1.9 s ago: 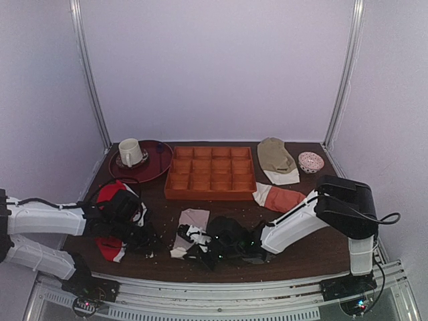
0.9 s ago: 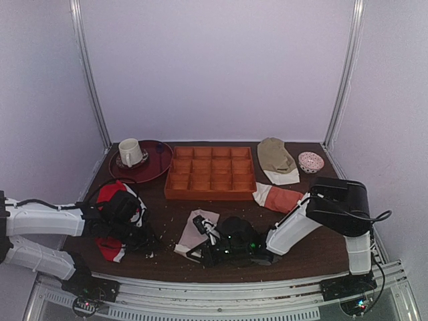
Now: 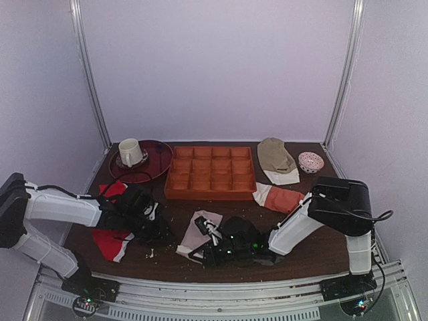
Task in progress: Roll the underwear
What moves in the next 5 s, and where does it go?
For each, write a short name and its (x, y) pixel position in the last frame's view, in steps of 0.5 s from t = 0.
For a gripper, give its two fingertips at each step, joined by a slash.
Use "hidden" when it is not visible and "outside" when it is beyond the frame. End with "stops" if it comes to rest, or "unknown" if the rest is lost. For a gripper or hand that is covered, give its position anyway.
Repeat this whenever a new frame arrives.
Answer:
pale pink underwear: (200, 236) (196, 238) (194, 239) (190, 239) (188, 239) (188, 239) (188, 239) (189, 239) stops
left gripper: (171, 241)/(174, 235) (166, 237)/(170, 233) (160, 238)/(164, 234) (159, 240)/(163, 235) (161, 247)/(165, 242) (166, 257)/(170, 252) (177, 258)/(180, 255) stops

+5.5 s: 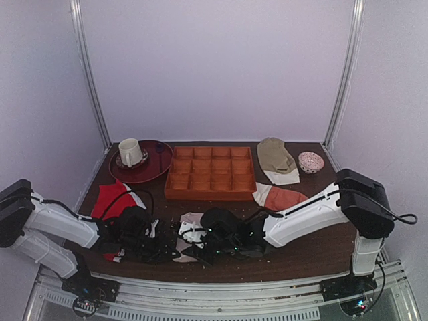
left gripper: (179, 257)/(181, 255) (179, 257)/(181, 255) (179, 258)/(181, 255) (179, 258)/(181, 255) (170, 244)/(173, 240) (184, 235)/(188, 230) (192, 237)/(196, 234) (193, 237)/(197, 234) (193, 237)/(197, 234) (193, 237)/(196, 233) (190, 235)/(193, 232)
right gripper: (181, 253)/(183, 250) (185, 255)/(187, 252) (187, 262)/(189, 258) (185, 261)/(188, 257) (187, 261)/(190, 257) (188, 261)/(191, 257) (190, 261)/(192, 257) (195, 263)/(198, 259) (193, 264)/(195, 260) (193, 261)/(195, 258) (193, 259)/(195, 257)

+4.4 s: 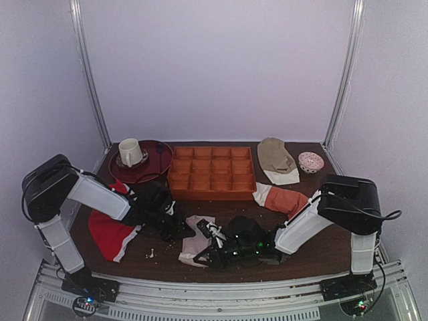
left gripper: (193, 237)/(196, 233) (191, 237)/(194, 233) (180, 225)/(184, 221) (169, 229)/(174, 225) (172, 248)/(176, 244) (182, 258)/(185, 254) (187, 258)/(190, 255) stops
right gripper: (193, 261)/(195, 258) (193, 259)/(195, 257) (193, 259)/(194, 256) (193, 258)/(193, 255) (193, 259)/(193, 256) (193, 259)/(193, 256) (194, 259)/(194, 256) (196, 256)/(197, 253) (196, 253)/(199, 249) (192, 261)/(194, 257) (192, 260)/(195, 257)

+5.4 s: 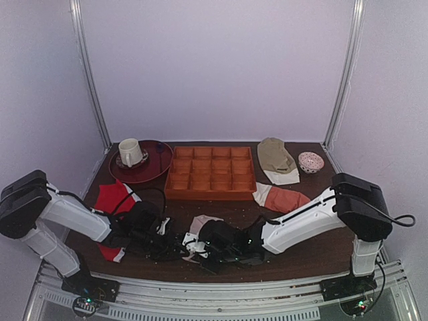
left gripper: (188, 256)/(190, 253) (190, 244)/(194, 240) (196, 236)/(199, 232) (198, 237)/(201, 233) (197, 237)/(200, 234) (196, 238)/(198, 235) (193, 238)/(195, 234) (188, 233)/(191, 230) (181, 238)/(185, 234) (177, 252)/(181, 248) (179, 254)/(183, 250)

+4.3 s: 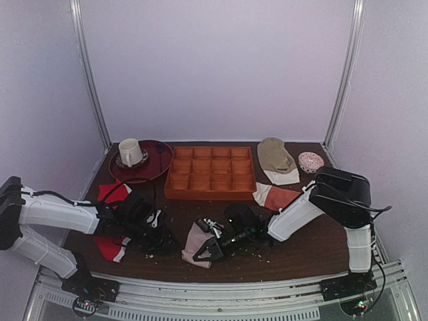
pale pink underwear: (202, 243) (203, 243) (203, 243) (203, 243) (204, 243) (208, 242) (209, 242) stops
left gripper: (177, 251)/(181, 247) (178, 254)/(182, 250) (185, 254)/(189, 251) (191, 254)/(194, 251) (192, 255)/(194, 252) (196, 254)/(198, 251) (196, 255)/(199, 252) (196, 255)/(199, 252) (196, 255)/(199, 252) (195, 255)/(198, 253) (194, 252)/(197, 249)
right gripper: (193, 259)/(194, 257) (194, 258)/(195, 256) (195, 258)/(195, 255) (195, 258)/(196, 255) (196, 258)/(197, 255) (201, 256)/(202, 253) (206, 257)/(207, 254) (200, 258)/(203, 254) (200, 260)/(203, 257) (201, 265)/(204, 261) (203, 266)/(206, 262)

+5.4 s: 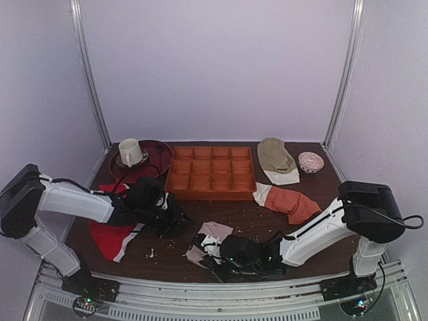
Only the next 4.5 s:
left gripper: (190, 227)/(195, 223) (200, 233)/(204, 230) (204, 235)/(207, 232) (204, 235)/(207, 232) (198, 235)/(201, 232) (185, 234)/(189, 231) (184, 248)/(188, 244) (190, 254)/(193, 250) (195, 254)/(198, 251) (199, 253)/(201, 251)

